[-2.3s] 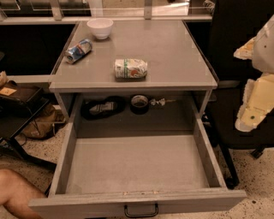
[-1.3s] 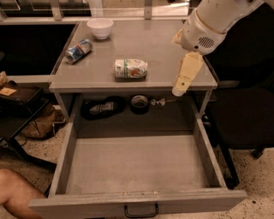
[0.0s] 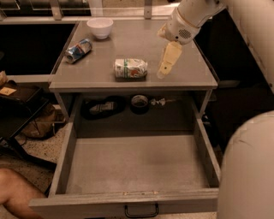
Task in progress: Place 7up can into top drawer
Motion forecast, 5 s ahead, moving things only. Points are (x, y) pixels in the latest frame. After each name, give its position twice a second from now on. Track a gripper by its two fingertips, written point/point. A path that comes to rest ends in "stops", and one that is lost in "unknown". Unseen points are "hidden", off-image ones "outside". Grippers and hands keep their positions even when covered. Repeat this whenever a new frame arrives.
white and green 7up can: (131, 68) (131, 68) (131, 68) (131, 68) (128, 68) (124, 67) (122, 64) (121, 62) (121, 59) (122, 60) (129, 68)
robot gripper: (161, 76)/(159, 34) (151, 72)/(150, 33) (143, 72)/(143, 36) (140, 75)/(140, 41) (136, 77)/(136, 47) (133, 76)/(133, 52) (131, 73)/(132, 57) (131, 72)/(132, 56) (132, 70)/(132, 53) (134, 70)/(134, 52) (141, 80)/(141, 59)

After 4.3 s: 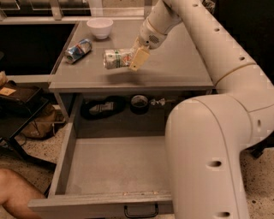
white and green 7up can: (120, 58) (126, 65) (134, 75) (140, 97) (145, 112) (149, 124) (152, 140) (153, 154) (154, 159) stops
robot gripper: (132, 68)/(132, 51) (138, 76)/(139, 57) (146, 87)/(146, 65) (153, 109)/(152, 86) (158, 123)/(157, 101) (162, 136)/(160, 114) (164, 151)/(163, 131) (164, 166)/(163, 146) (164, 171)/(163, 151) stops

